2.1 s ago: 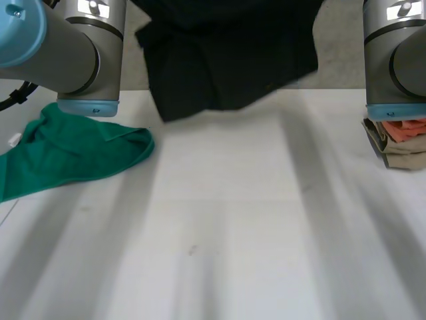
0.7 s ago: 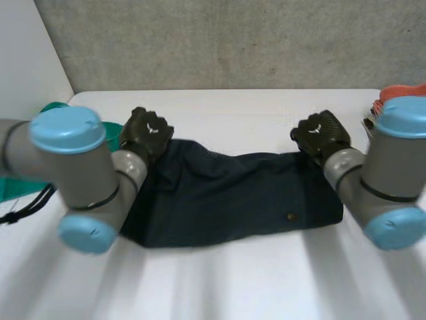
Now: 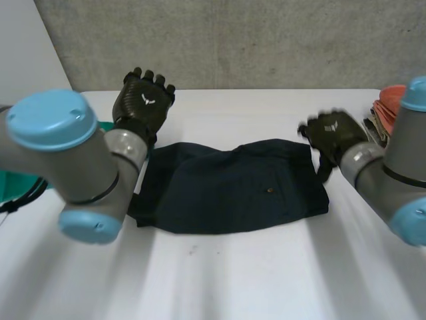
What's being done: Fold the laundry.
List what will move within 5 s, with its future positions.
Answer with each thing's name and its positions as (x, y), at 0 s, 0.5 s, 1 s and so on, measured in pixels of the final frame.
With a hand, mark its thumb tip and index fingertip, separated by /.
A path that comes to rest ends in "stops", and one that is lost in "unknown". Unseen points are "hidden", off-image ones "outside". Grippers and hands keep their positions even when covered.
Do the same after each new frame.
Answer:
dark navy shorts: (228, 187) (241, 191) (256, 195) (232, 194) (233, 200) (233, 201) (231, 200) (226, 190) (325, 87) (400, 55) (409, 97)
left robot hand: (152, 143)/(171, 89) (157, 168)/(178, 106) (160, 181)/(182, 113) (184, 155)/(204, 82) (201, 189)/(215, 131) (198, 207)/(214, 153) (238, 172)/(289, 112) (257, 163)/(321, 99) (254, 129)/(312, 45) (258, 116)/(312, 22) (263, 122)/(312, 33)
right robot hand: (322, 179)/(301, 130) (317, 185)/(300, 156) (309, 159)/(298, 143) (248, 168)/(233, 126) (267, 195)/(247, 137) (271, 203)/(253, 155) (261, 222)/(248, 180) (250, 213)/(239, 178) outside outside outside

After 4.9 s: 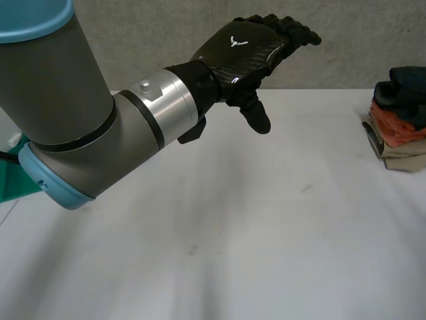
green towel: (71, 151) (71, 151) (71, 151) (71, 151) (71, 151) (76, 141) (123, 81) (198, 163) (214, 187) (218, 183) (234, 163)
left robot hand: (264, 130)/(318, 41) (260, 88)/(286, 0) (61, 138)/(81, 92) (82, 185)/(99, 148) (69, 182)/(85, 151) (65, 155)/(75, 135) (109, 30)/(118, 26) (173, 159)/(187, 128) (143, 166)/(166, 119) (150, 168)/(168, 138) (150, 153)/(165, 134)
right robot hand: outside outside (313, 197)/(280, 140) (316, 217)/(284, 160) (315, 221)/(282, 164) (315, 223)/(282, 167) (326, 205)/(303, 146) (339, 187)/(321, 126) (272, 233)/(245, 172) (243, 230)/(223, 190) (295, 169)/(283, 149)

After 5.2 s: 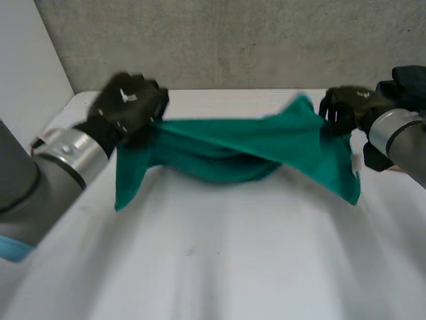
green towel: (243, 150) (243, 173) (243, 175) (243, 175) (242, 176) (241, 175) (237, 171) (242, 155) (237, 89) (225, 82) (219, 135)
left robot hand: (145, 139)/(158, 121) (170, 145)/(184, 127) (172, 149)/(186, 131) (171, 151)/(185, 132) (170, 152)/(184, 133) (169, 154)/(183, 134) (165, 154)/(178, 135) (148, 127)/(161, 111) (130, 95)/(142, 77) (114, 120)/(128, 96) (103, 177)/(118, 147)
right robot hand: (334, 133)/(324, 120) (352, 187)/(334, 131) (325, 225)/(308, 183) (324, 223)/(310, 186) (323, 221)/(312, 189) (323, 215)/(313, 189) (334, 184)/(324, 167) (359, 127)/(347, 113) (363, 78)/(352, 63) (360, 89)/(349, 73) (354, 143)/(343, 128)

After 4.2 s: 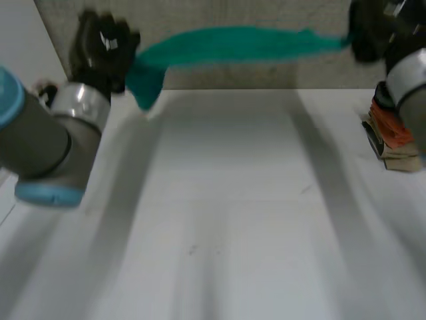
green towel: (230, 51) (223, 103) (216, 156) (213, 178) (214, 176) (215, 172) (218, 176) (220, 70) (214, 92) (215, 149) (217, 193)
left robot hand: (121, 85)/(133, 65) (110, 143)/(124, 116) (98, 200)/(115, 167) (94, 226)/(114, 189) (75, 210)/(95, 177) (45, 179)/(60, 155) (20, 172)/(33, 155) (41, 15)/(51, 3) (87, 119)/(93, 103) (94, 147)/(101, 133) (105, 166)/(114, 148)
right robot hand: (363, 57)/(353, 40) (357, 111)/(347, 95) (351, 164)/(341, 149) (348, 188)/(338, 174) (362, 188)/(350, 173) (387, 185)/(373, 170) (409, 189)/(390, 172) (393, 0)/(385, 0) (337, 108)/(328, 95) (338, 136)/(328, 124) (337, 155)/(327, 139)

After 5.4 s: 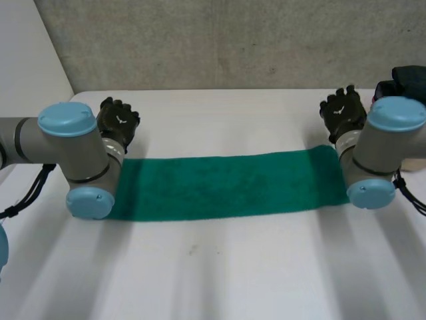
green towel: (221, 186) (237, 191) (253, 195) (254, 198) (233, 199) (219, 203) (218, 203) (221, 203) (220, 202) (217, 199) (215, 197)
left robot hand: (124, 152)/(137, 118) (119, 158)/(134, 114) (115, 165)/(130, 110) (116, 169)/(132, 108) (125, 169)/(142, 107) (130, 174)/(149, 111) (189, 169)/(207, 104) (189, 226)/(200, 168) (198, 222)/(217, 164) (213, 199)/(245, 137) (229, 176)/(273, 111)
right robot hand: (334, 140)/(323, 107) (338, 141)/(325, 113) (342, 143)/(328, 119) (333, 164)/(317, 142) (305, 215)/(286, 190) (218, 233)/(191, 199) (246, 196)/(225, 141) (248, 213)/(230, 162) (242, 218)/(225, 171) (238, 216)/(221, 172) (234, 214)/(216, 173)

